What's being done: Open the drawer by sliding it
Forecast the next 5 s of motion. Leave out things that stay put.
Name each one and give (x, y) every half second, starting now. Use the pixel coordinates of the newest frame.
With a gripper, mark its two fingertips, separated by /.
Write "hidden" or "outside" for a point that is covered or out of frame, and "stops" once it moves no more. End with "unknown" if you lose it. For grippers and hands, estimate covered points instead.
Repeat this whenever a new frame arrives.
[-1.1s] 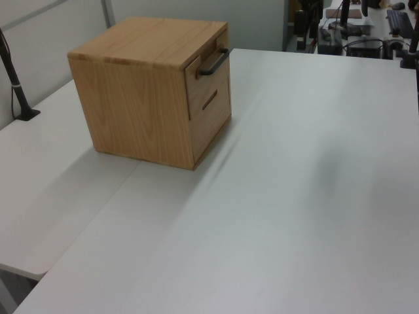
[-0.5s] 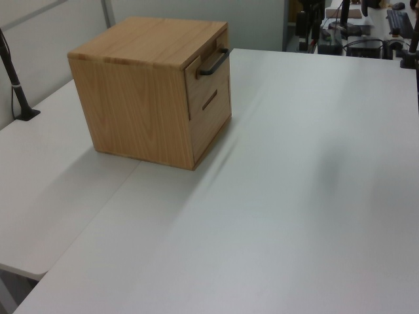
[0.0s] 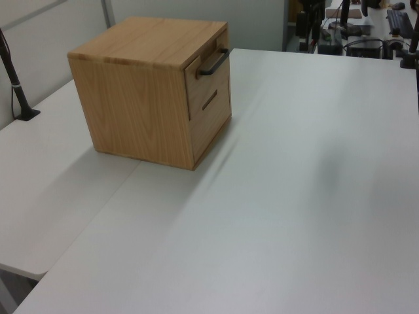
wooden drawer with black handle: (169, 72) (169, 72) (169, 72) (169, 72) (169, 72) (169, 72) (169, 72) (169, 72) (182, 73) (207, 75) (237, 77)
gripper: (315, 40)/(304, 51) (316, 41)/(305, 52) (317, 37)/(308, 48) (314, 37)/(302, 47) (288, 38)/(262, 37) (259, 51)/(232, 39) (234, 65)/(216, 55) (221, 72)/(212, 67) (224, 70)/(219, 67) (257, 73)/(252, 70) (295, 74)/(290, 72)

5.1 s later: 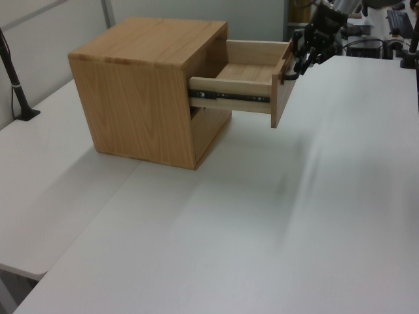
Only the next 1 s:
gripper: (300, 74)/(294, 72) (316, 73)/(298, 68) (343, 43)/(329, 49)

